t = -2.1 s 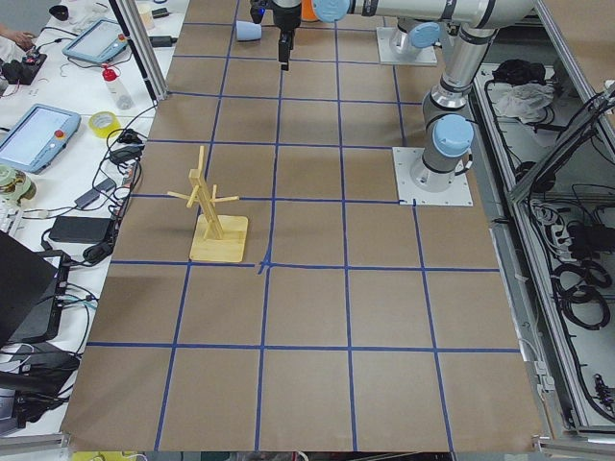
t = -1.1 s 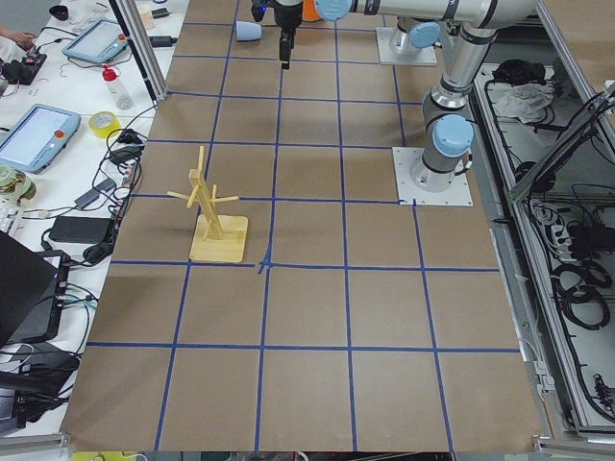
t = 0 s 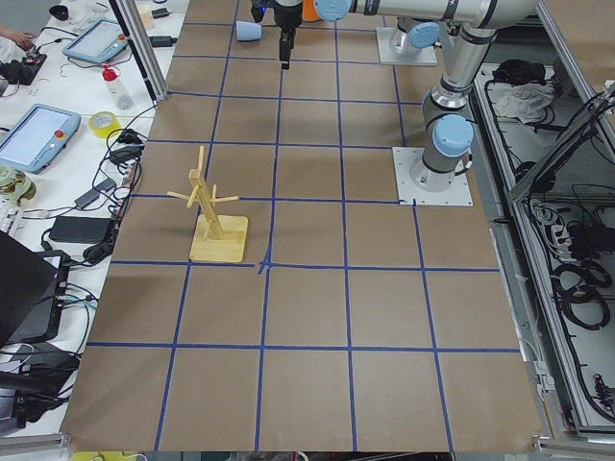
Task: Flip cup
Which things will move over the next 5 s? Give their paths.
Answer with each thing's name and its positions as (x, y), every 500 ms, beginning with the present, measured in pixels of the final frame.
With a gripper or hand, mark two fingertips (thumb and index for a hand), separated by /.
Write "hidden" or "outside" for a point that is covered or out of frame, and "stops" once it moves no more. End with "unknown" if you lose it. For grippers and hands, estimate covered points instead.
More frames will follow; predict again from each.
light blue cup: (248, 31) (248, 31) (248, 31) (247, 31) (245, 31) (244, 32) (250, 56) (255, 81) (259, 94) (260, 98) (262, 102)
left gripper: outside outside (244, 21)/(244, 14) (244, 27)/(244, 18) (244, 32)/(244, 22) (244, 37)/(244, 27) (245, 59)/(254, 52) (246, 80)/(264, 78) (249, 88)/(270, 88) (251, 85)/(274, 85) (254, 82)/(279, 82)

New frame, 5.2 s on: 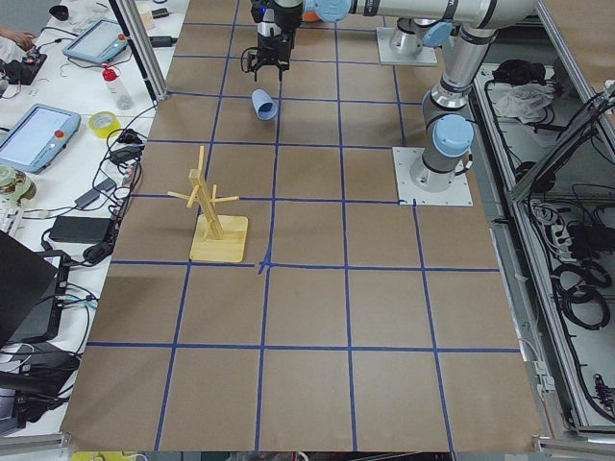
light blue cup: (263, 104) (263, 104) (263, 104) (263, 104) (263, 104) hidden hidden hidden hidden (241, 95) (236, 110)
right gripper: (285, 69)/(284, 61) (285, 72)/(284, 63) (274, 88)/(274, 78) (263, 105)/(264, 95) (258, 114)/(259, 104) (261, 112)/(261, 103) (263, 111)/(263, 103) (263, 108)/(263, 102) (258, 105)/(258, 99) (246, 101)/(246, 95) (236, 110)/(236, 105)
human hand on the left: (34, 37)/(35, 46) (34, 37)/(35, 46) (29, 34)/(33, 41) (25, 31)/(31, 35) (22, 30)/(30, 32) outside outside outside outside outside outside

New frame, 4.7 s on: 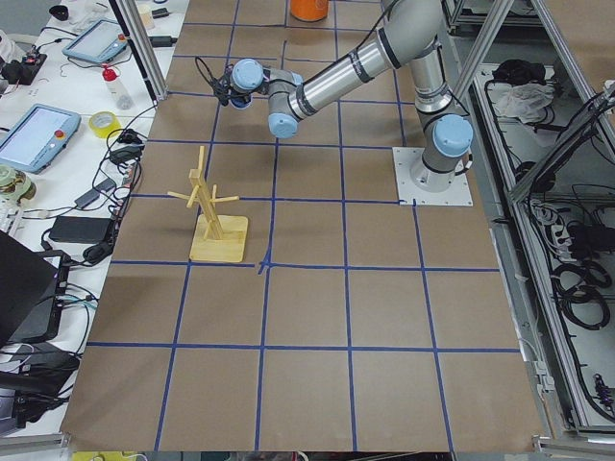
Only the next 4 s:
light blue cup: (241, 95) (233, 119) (231, 134) (228, 147) (226, 158) stops
right gripper: (241, 100)/(241, 94) (233, 116)/(233, 112) (230, 128)/(231, 123) (227, 140)/(228, 135) (225, 148)/(226, 143) (234, 131)/(232, 125) (243, 115)/(238, 108) (261, 91)/(257, 82) (280, 65)/(277, 56)

